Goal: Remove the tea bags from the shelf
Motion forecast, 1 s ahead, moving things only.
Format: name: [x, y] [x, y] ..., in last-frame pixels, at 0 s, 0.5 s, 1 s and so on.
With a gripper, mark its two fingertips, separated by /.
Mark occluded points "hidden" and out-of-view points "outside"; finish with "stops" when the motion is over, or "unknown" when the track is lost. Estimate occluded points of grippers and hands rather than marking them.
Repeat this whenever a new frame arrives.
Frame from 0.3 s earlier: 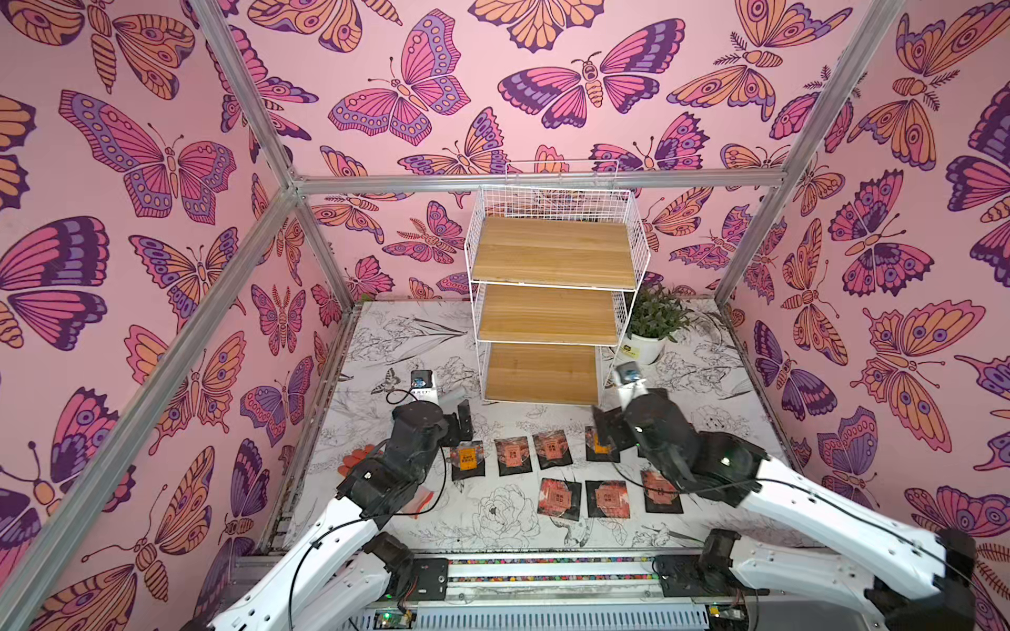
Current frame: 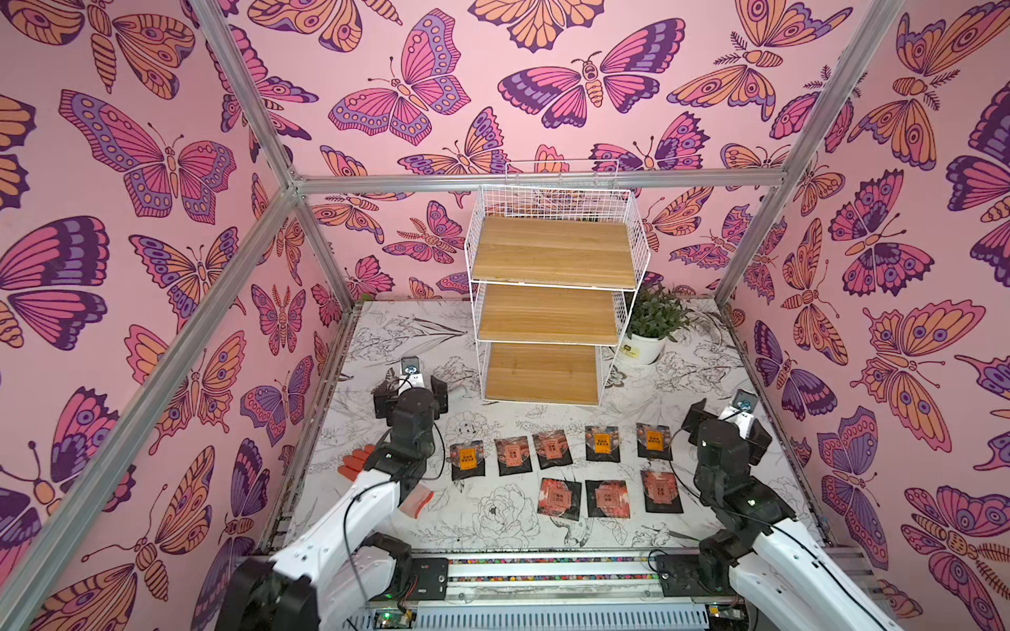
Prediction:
robot's left gripper: [387, 383]/[431, 378] [380, 402]/[419, 396] [383, 391]/[422, 384]
robot's right gripper: [703, 401]/[750, 420] [690, 395]/[732, 410] [673, 381]/[714, 390]

